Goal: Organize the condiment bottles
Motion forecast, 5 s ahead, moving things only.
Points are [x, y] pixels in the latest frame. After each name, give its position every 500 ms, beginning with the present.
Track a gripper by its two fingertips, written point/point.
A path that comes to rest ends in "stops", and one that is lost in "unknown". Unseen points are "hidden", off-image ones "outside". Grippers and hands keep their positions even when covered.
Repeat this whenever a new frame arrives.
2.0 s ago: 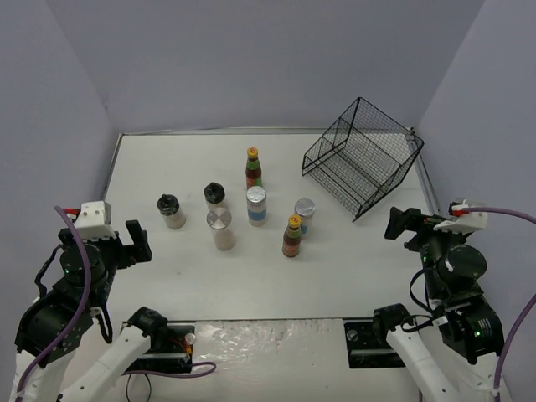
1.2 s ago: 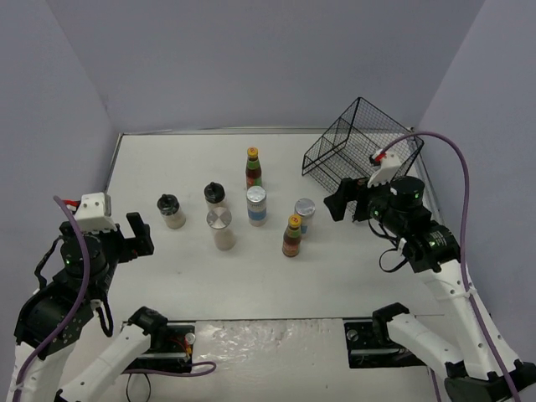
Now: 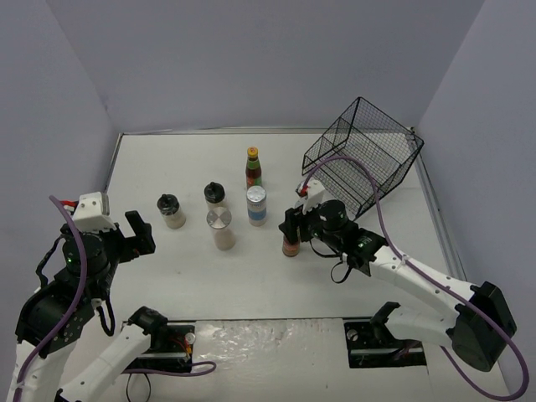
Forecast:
yellow-capped sauce bottle: [292, 237] [290, 238] [288, 229] [335, 115] [366, 114] [377, 111] [366, 139] [364, 146] stops
left gripper: [131, 212]/[66, 225] [131, 212]/[66, 225] [131, 212]/[67, 225] [137, 210]/[74, 224] [143, 216]/[83, 228] [145, 218]/[85, 229] [148, 216]/[89, 229] [150, 215]/[91, 229] [154, 214]/[95, 226] [157, 211]/[99, 222] [157, 210]/[99, 220]
right gripper: [290, 243]/[300, 227] [289, 240]/[295, 227] [287, 229]/[293, 216] [331, 110]/[346, 108] [358, 104]/[376, 108] [371, 101]/[387, 106] [361, 131]/[377, 135] [354, 131]/[381, 141] [338, 122]/[363, 127] [264, 169]/[267, 151] [252, 181]/[255, 160]

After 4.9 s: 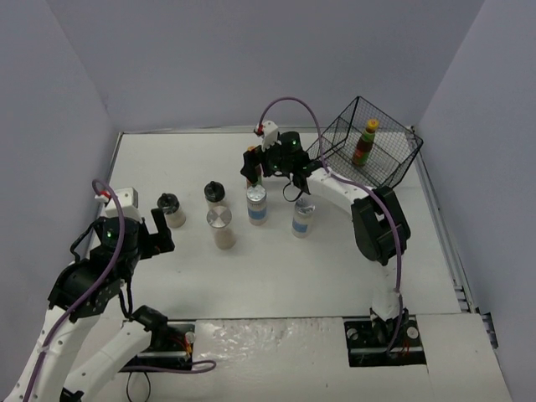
yellow-capped sauce bottle: [253, 171] [253, 171] [254, 170] [259, 165] [324, 115] [398, 119] [390, 132] [386, 145] [382, 155] stops
left gripper: [157, 209]/[99, 220] [156, 211]/[98, 222] [157, 211]/[99, 221] [158, 209]/[100, 219] [162, 207]/[103, 216] [164, 207]/[106, 215] [162, 208]/[104, 217] [162, 211]/[105, 219] [164, 212]/[108, 222] [167, 213]/[112, 222] [172, 210]/[117, 217]
right gripper: [252, 182]/[255, 160] [251, 179]/[255, 159] [252, 174]/[256, 161] [257, 167]/[261, 154] [319, 115]/[331, 104] [391, 108]/[408, 116] [384, 123]/[399, 129] [380, 138]/[396, 143] [376, 146]/[393, 152] [373, 138]/[398, 146] [334, 165]/[358, 168]

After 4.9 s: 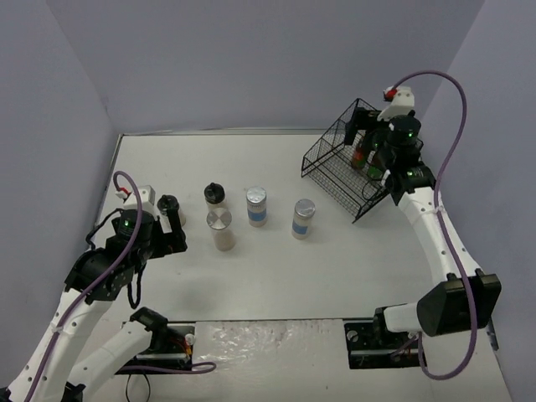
blue-labelled silver-lid shaker: [302, 218] [302, 218] [302, 218] [305, 175] [325, 137] [341, 129] [345, 144] [345, 152] stops
right gripper: [348, 143]/[374, 152] [296, 224]/[315, 214] [298, 225]/[312, 213] [300, 188]/[316, 177] [317, 147]/[336, 144] [331, 135]/[352, 137] [334, 144]/[355, 147] [331, 148]/[358, 152] [321, 146]/[346, 149] [286, 182]/[299, 170] [257, 216]/[268, 195]

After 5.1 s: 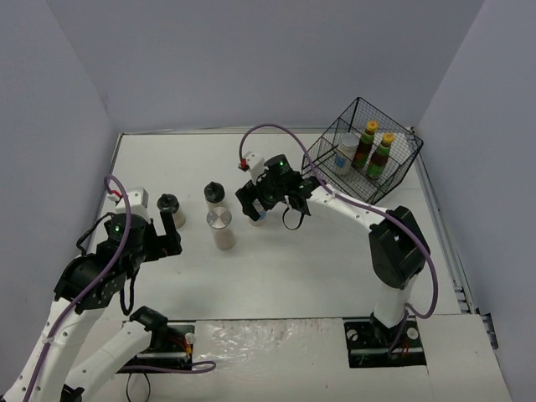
blue-labelled silver-lid shaker: [256, 206] [260, 203] [316, 149] [359, 142] [366, 153] [357, 159] [352, 161] stops
left gripper: [166, 211]/[109, 221] [166, 211]/[109, 222] [171, 209]/[115, 217] [173, 209]/[118, 217] [173, 209]/[118, 217] [172, 209]/[116, 217] [171, 210]/[116, 218] [173, 209]/[118, 217] [173, 210]/[118, 218] [167, 211]/[111, 219] [155, 213]/[97, 224]
right gripper: [254, 219]/[265, 198] [259, 213]/[267, 197] [312, 162]/[328, 154] [351, 149]/[371, 149] [357, 154]/[377, 157] [350, 158]/[370, 161] [346, 158]/[366, 162] [342, 157]/[369, 164] [332, 155]/[358, 159] [288, 187]/[305, 178] [237, 231]/[243, 208]

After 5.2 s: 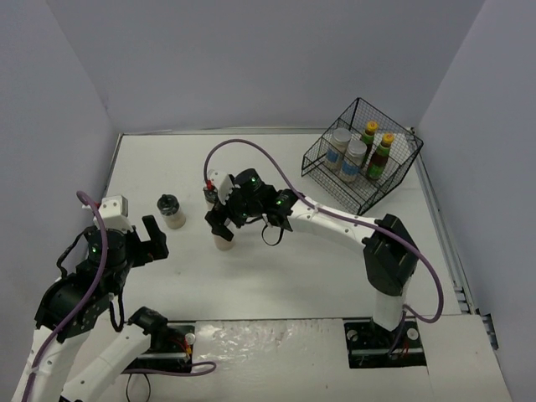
clear jar with steel lid: [221, 229] [221, 228] [226, 225] [260, 202] [350, 143] [376, 147] [377, 160] [370, 171] stops
left gripper: [147, 216]/[88, 229] [148, 218]/[88, 229] [148, 217]/[88, 229] [150, 215]/[90, 227] [155, 212]/[95, 224] [155, 211]/[95, 224] [155, 212]/[95, 224] [155, 213]/[95, 224] [156, 211]/[97, 223] [160, 210]/[101, 219] [160, 209]/[102, 219]
right gripper: [228, 240]/[232, 214] [225, 241]/[227, 216] [229, 235]/[229, 215] [259, 210]/[266, 194] [335, 148]/[358, 147] [362, 146]/[387, 152] [363, 157]/[389, 163] [357, 162]/[384, 172] [351, 157]/[381, 169] [321, 157]/[342, 159] [249, 188]/[256, 170]

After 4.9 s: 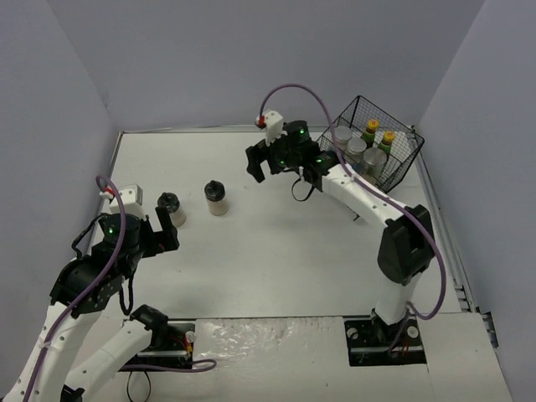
black-capped spice jar: [216, 200] [216, 200] [216, 200] [227, 205] [282, 163] [312, 155] [324, 155] hidden hidden hidden [329, 166]
left gripper: [161, 208]/[103, 217] [157, 214]/[99, 226] [157, 216]/[99, 228] [157, 217]/[99, 229] [163, 211]/[106, 223] [163, 210]/[108, 224] [162, 212]/[107, 227] [162, 212]/[107, 227] [172, 210]/[121, 228] [176, 189]/[130, 205] [178, 175]/[137, 189]
right gripper: [260, 181]/[268, 164] [221, 208]/[224, 186] [218, 210]/[220, 188] [229, 213]/[231, 195] [275, 173]/[290, 164] [300, 161]/[320, 160] [314, 158]/[333, 161] [313, 167]/[333, 171] [306, 164]/[337, 173] [320, 180]/[345, 187] [329, 191]/[351, 197]

